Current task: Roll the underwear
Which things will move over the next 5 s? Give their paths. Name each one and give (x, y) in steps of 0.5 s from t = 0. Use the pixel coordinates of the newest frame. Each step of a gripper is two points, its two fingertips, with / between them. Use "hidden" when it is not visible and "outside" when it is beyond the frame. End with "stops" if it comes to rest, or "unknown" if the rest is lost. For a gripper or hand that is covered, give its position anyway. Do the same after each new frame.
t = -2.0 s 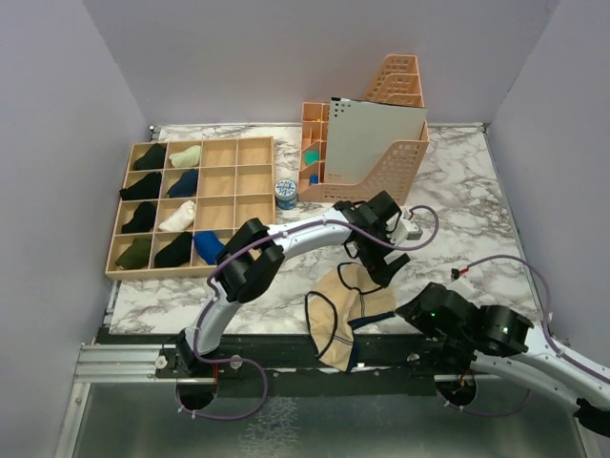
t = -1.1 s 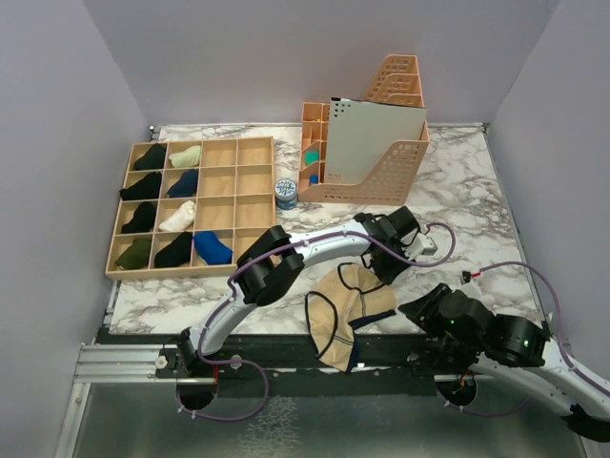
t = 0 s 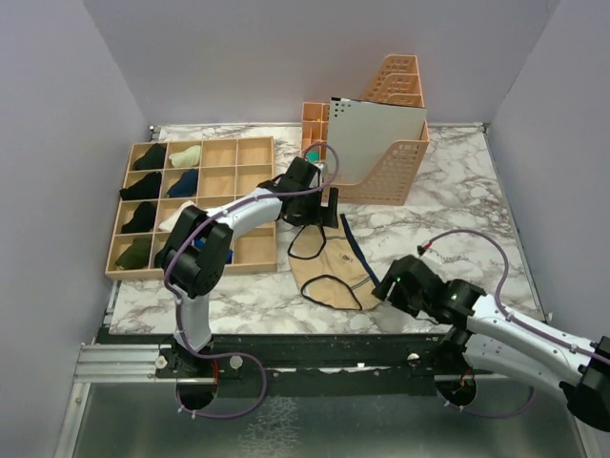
beige underwear with navy trim: (333, 267) (333, 267) (340, 267) (365, 264) (385, 258) (384, 258) (382, 263) (376, 295) (373, 303) (371, 302) (364, 296)
robot's left gripper: (309, 222)/(336, 224) (308, 227)/(335, 233) (308, 249)/(335, 257) (320, 266)/(348, 278) (321, 266)/(349, 278) (364, 264)/(385, 284) (370, 282)/(389, 299) (373, 325)/(399, 333) (370, 285)/(399, 293) (337, 277)/(365, 283) (327, 261)/(354, 263)
robot's right gripper: (375, 291)/(394, 301) (374, 291)/(388, 301) (382, 291)/(383, 292) (416, 266)/(416, 266) (425, 239)/(436, 247) (424, 248)/(437, 256) (424, 256)/(436, 266) (432, 256)/(446, 267) (424, 257)/(438, 267) (405, 253)/(417, 262) (373, 290)/(385, 296)

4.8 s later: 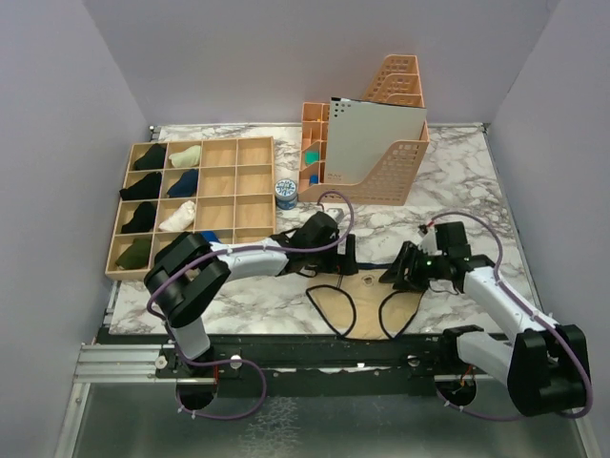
beige underwear with navy trim: (366, 300) (360, 291) (356, 285) (356, 285) (360, 283) (369, 276) (366, 276) (356, 278) stops
robot's left gripper: (329, 267)/(356, 270) (326, 260)/(353, 263) (320, 256)/(347, 259) (327, 247)/(354, 250) (317, 247)/(344, 252) (302, 255)/(330, 260) (295, 251)/(324, 256) (281, 248)/(311, 248) (275, 251)/(305, 251) (272, 249)/(302, 247) (270, 250)/(300, 247)
robot's right gripper: (381, 279)/(392, 285) (378, 291)/(391, 298) (383, 275)/(398, 281) (404, 262)/(419, 270) (407, 265)/(411, 266) (418, 247)/(418, 247) (384, 246)/(384, 246) (337, 255)/(337, 255) (333, 255)/(333, 255) (338, 257)/(338, 257) (328, 254)/(329, 255)

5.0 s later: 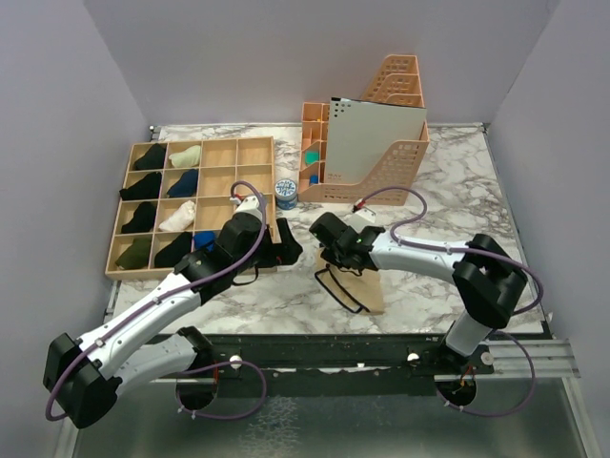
robot's left gripper: (270, 250)/(300, 247) (268, 251)/(298, 248) (315, 252)/(340, 255) (332, 255)/(356, 259) (322, 254)/(347, 259) (325, 256)/(351, 263) (319, 245)/(347, 250) (304, 266)/(330, 263) (307, 261)/(327, 259) (310, 265)/(320, 265) (317, 265)/(317, 265)
robot's right gripper: (329, 254)/(329, 254) (324, 245)/(339, 251) (373, 283)/(375, 284) (369, 303)/(369, 303) (373, 300)/(375, 300) (369, 305)/(370, 306) (369, 317)/(370, 318) (362, 260)/(363, 260) (355, 245)/(355, 245) (356, 245)/(357, 245) (362, 254)/(363, 254)

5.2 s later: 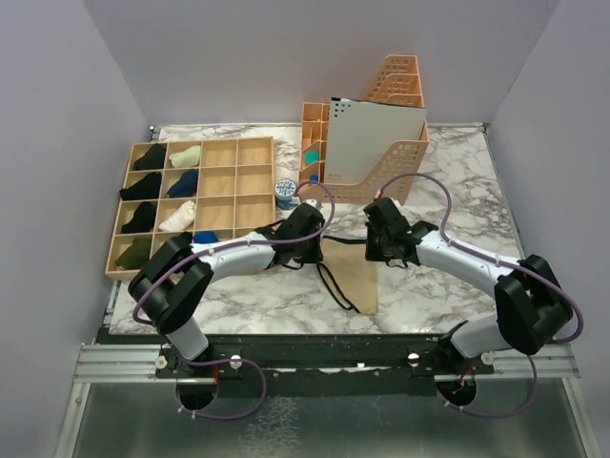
beige underwear with navy trim: (351, 273) (352, 273) (353, 274) (356, 276) (356, 277) (359, 278) (364, 280) stops
robot's left gripper: (321, 257)/(321, 257) (328, 253)/(328, 253) (336, 251)/(336, 251) (349, 256)/(349, 256) (356, 251)/(356, 251) (371, 261)/(371, 261) (377, 268)/(377, 268) (382, 270)/(382, 270) (378, 271)/(387, 272) (368, 261)/(388, 264) (341, 281)/(362, 286)
robot's right gripper: (368, 255)/(369, 255) (359, 257)/(359, 257) (347, 256)/(347, 256) (353, 253)/(353, 254) (384, 268)/(385, 268) (387, 276)/(388, 276) (384, 276)/(385, 276) (385, 277)/(386, 278) (407, 272)/(410, 275) (399, 259)/(402, 261) (382, 249)/(390, 255)

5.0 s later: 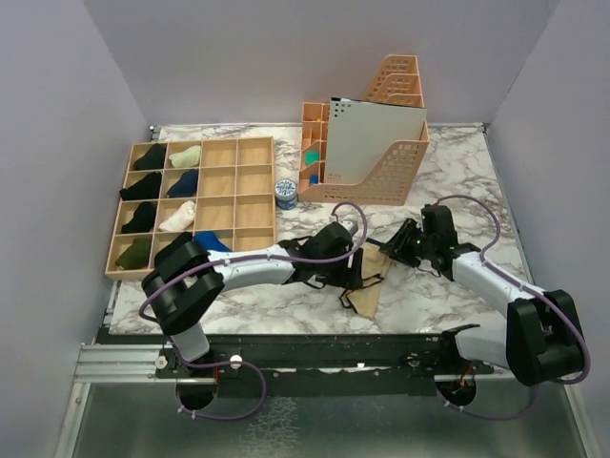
beige underwear with navy trim: (366, 281) (366, 281) (367, 280) (369, 280) (373, 280) (376, 280) stops
robot's left gripper: (341, 281)/(362, 286) (338, 285)/(362, 292) (343, 285)/(358, 291) (346, 284)/(355, 287) (346, 283)/(355, 287) (337, 282)/(356, 291) (351, 295)/(370, 307) (357, 302)/(372, 313) (356, 302)/(369, 311) (355, 301)/(369, 312) (344, 296)/(364, 310)
robot's right gripper: (382, 249)/(390, 255) (378, 249)/(386, 254) (382, 248)/(382, 248) (391, 259)/(391, 259) (396, 264)/(400, 266) (400, 247)/(414, 255) (395, 260)/(407, 267) (399, 258)/(400, 258) (394, 248)/(395, 249) (398, 250)/(403, 252) (400, 235)/(405, 237)

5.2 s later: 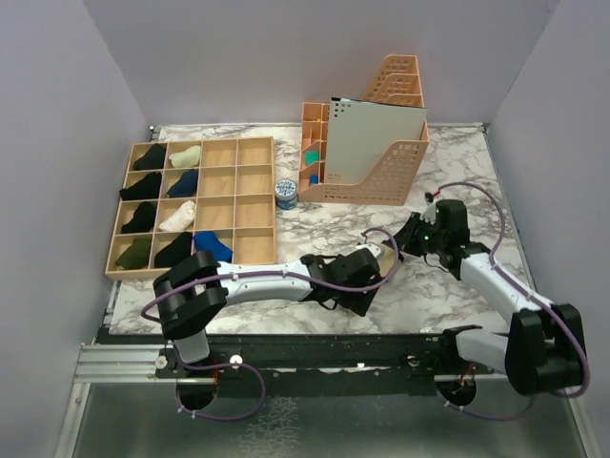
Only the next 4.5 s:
beige underwear with navy trim: (376, 275) (377, 278) (378, 285) (379, 291) (380, 290) (381, 289) (375, 281) (371, 275) stops
robot's left gripper: (344, 294)/(366, 307) (347, 303)/(370, 311) (363, 316)/(385, 317) (353, 310)/(378, 313) (361, 297)/(387, 302) (362, 318)/(385, 322) (347, 302)/(371, 308) (325, 280)/(351, 288) (330, 280)/(357, 287) (334, 295)/(360, 296)
robot's right gripper: (388, 242)/(390, 243) (393, 263)/(393, 263) (403, 278)/(403, 279) (403, 278)/(404, 278) (405, 276)/(406, 277) (407, 275)/(408, 276) (405, 275)/(407, 277) (400, 268)/(404, 271) (386, 244)/(396, 247) (374, 249)/(388, 253)

